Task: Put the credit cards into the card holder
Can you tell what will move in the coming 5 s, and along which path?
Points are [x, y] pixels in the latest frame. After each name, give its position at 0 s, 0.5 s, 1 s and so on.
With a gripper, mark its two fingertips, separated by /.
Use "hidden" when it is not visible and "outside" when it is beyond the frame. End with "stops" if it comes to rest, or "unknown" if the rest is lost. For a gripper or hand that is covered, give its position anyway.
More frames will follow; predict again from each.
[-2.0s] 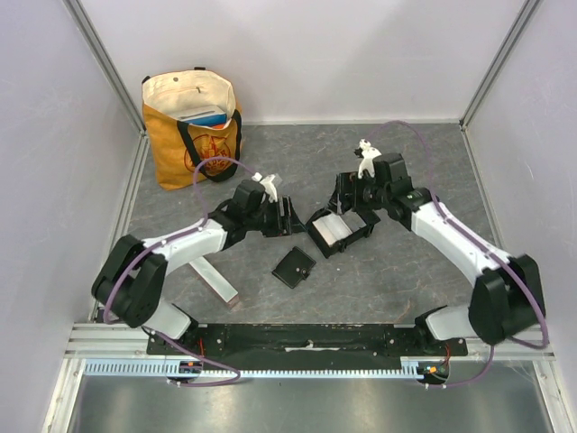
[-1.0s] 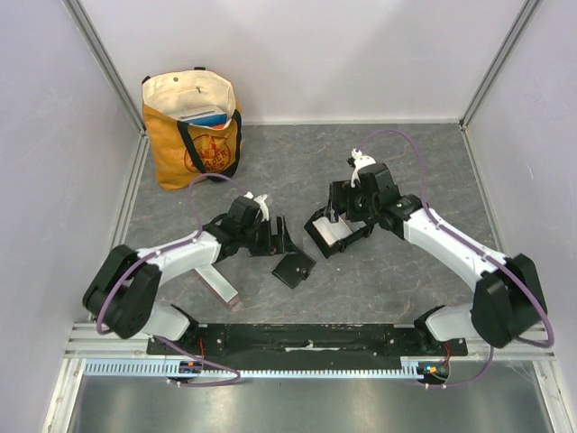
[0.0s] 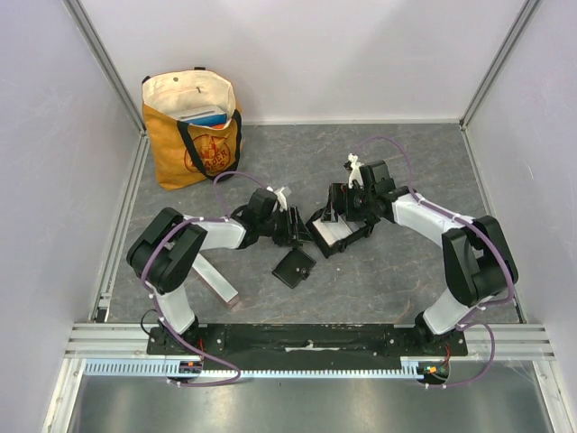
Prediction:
gold credit card: hidden hidden hidden hidden hidden [350, 219] [359, 224] [373, 236] [370, 274] [370, 283] [365, 278]
robot's left gripper: [304, 243]/[314, 240] [309, 239]/[316, 236] [309, 238]/[317, 236] [310, 238]/[317, 236] [311, 238]/[318, 236] [311, 238]/[318, 236] [316, 232]/[323, 229] [314, 228]/[323, 226] [289, 240]/[300, 238] [257, 280]/[266, 277] [223, 286]/[229, 283]
robot's right gripper: [324, 219]/[346, 218] [321, 221]/[342, 221] [323, 217]/[342, 218] [331, 216]/[341, 216] [339, 214]/[340, 214] [349, 212]/[349, 212] [358, 196]/[358, 196] [375, 222]/[375, 222] [370, 264]/[370, 264] [373, 272]/[373, 272] [367, 263]/[367, 263]

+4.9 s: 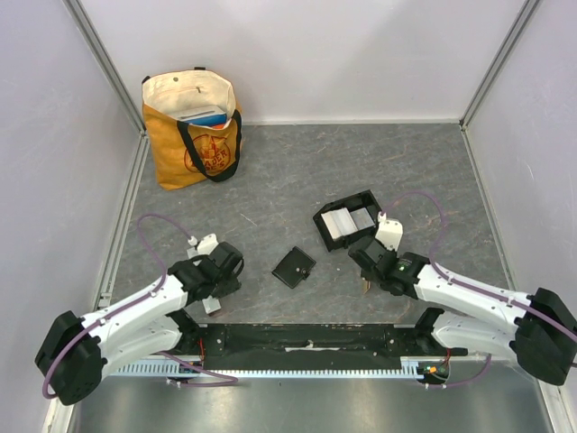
black card holder wallet: [294, 267] [294, 267] [294, 267] [294, 267] [294, 267] [295, 267] [297, 268] [301, 269] [304, 269] [302, 270] [301, 280]
gold credit card: [366, 280] [362, 274] [350, 269] [320, 262] [308, 266] [316, 273] [320, 275] [323, 276] [325, 276] [325, 276] [324, 270]
robot's left gripper: [231, 287]/[237, 284] [227, 276]/[234, 272] [244, 267]/[253, 265] [257, 265]/[257, 265] [264, 262]/[267, 262] [271, 258]/[289, 260] [281, 265]/[301, 274] [290, 265]/[311, 277] [291, 266]/[307, 276] [294, 266]/[298, 268] [299, 277]/[302, 278]
robot's right gripper: [369, 267]/[369, 267] [365, 263]/[366, 263] [362, 267]/[362, 267] [312, 248]/[312, 248] [308, 257]/[308, 257] [319, 265]/[319, 265] [324, 266]/[324, 266] [329, 265]/[329, 265] [329, 267]/[329, 267] [329, 267]/[329, 267] [328, 260]/[328, 260]

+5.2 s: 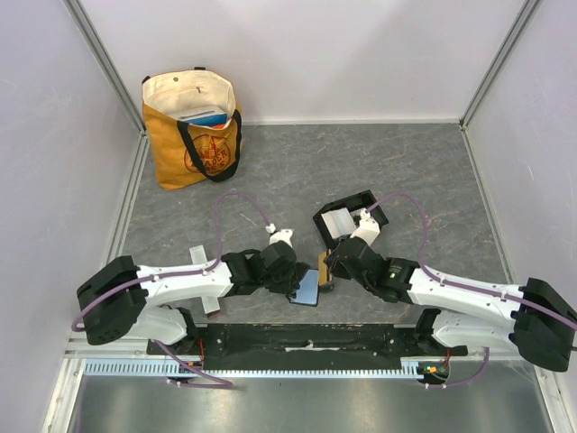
gold credit card: [324, 268] [312, 277] [299, 282] [287, 286] [303, 282] [320, 277] [325, 282] stops
robot's left gripper: [295, 285]/[298, 286] [287, 290]/[295, 288] [272, 291]/[287, 286] [266, 287]/[284, 281] [270, 290]/[270, 290] stops
robot's right gripper: [326, 260]/[326, 260] [314, 269]/[314, 269] [296, 276]/[296, 276] [286, 277]/[286, 277] [296, 269]/[296, 269] [321, 267]/[321, 267] [326, 274]/[326, 274] stops

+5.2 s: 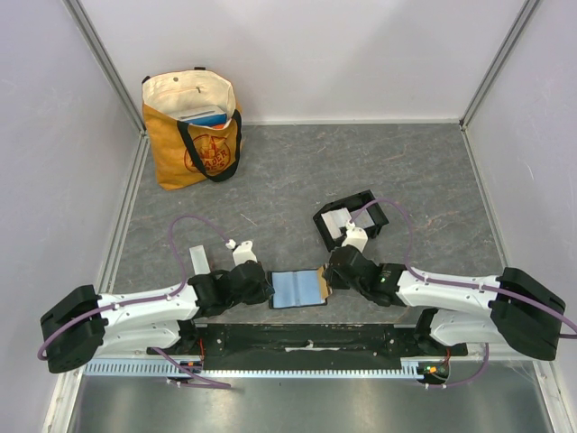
gold credit card: [323, 282] [320, 281] [313, 279] [305, 277] [307, 280] [310, 284] stops
robot's right gripper: [324, 274]/[324, 274] [320, 273]/[320, 273] [300, 272]/[300, 272] [299, 267]/[299, 267] [316, 272]/[316, 272] [310, 276]/[310, 276] [310, 277]/[310, 277] [314, 268]/[314, 268] [316, 274]/[316, 274] stops

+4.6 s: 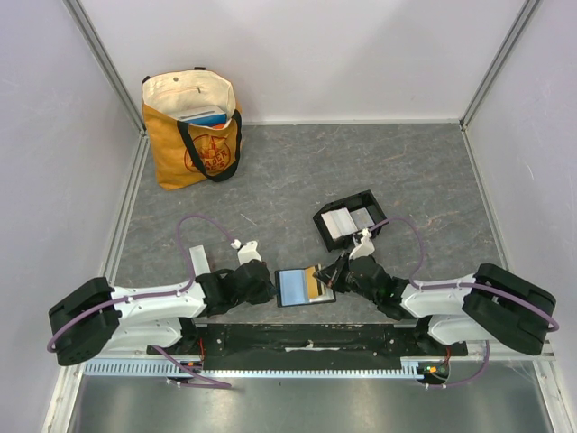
gold credit card: [315, 282] [313, 283] [310, 283] [308, 283] [307, 285] [304, 287] [299, 287] stops
robot's left gripper: [277, 290]/[277, 290] [277, 290]/[277, 290] [278, 290]/[278, 290] [278, 290]/[278, 290] [278, 290]/[278, 290] [278, 290]/[278, 290] [278, 290]/[278, 290] [278, 289]/[278, 289] [271, 282]/[278, 281] [284, 248]/[295, 246] [310, 238]/[318, 237]
robot's right gripper: [315, 274]/[315, 274] [312, 275]/[312, 275] [309, 276]/[309, 276] [307, 276]/[307, 276] [301, 279]/[304, 279] [299, 278]/[313, 279] [299, 282]/[303, 282] [297, 260]/[313, 260] [330, 218]/[353, 219] [340, 215]/[362, 216] [336, 213]/[357, 215]

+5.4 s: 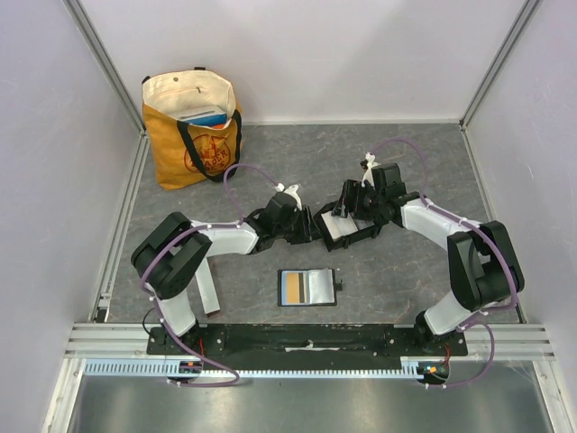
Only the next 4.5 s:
gold credit card: hidden hidden hidden hidden hidden hidden hidden [355, 216] [362, 210] [370, 235]
robot's right gripper: [334, 214]/[354, 216] [334, 215]/[351, 216] [338, 212]/[351, 214] [338, 211]/[353, 214] [334, 215]/[352, 218] [336, 214]/[351, 216] [343, 212]/[350, 214] [352, 210]/[353, 210] [363, 202]/[363, 202] [374, 216]/[374, 216]

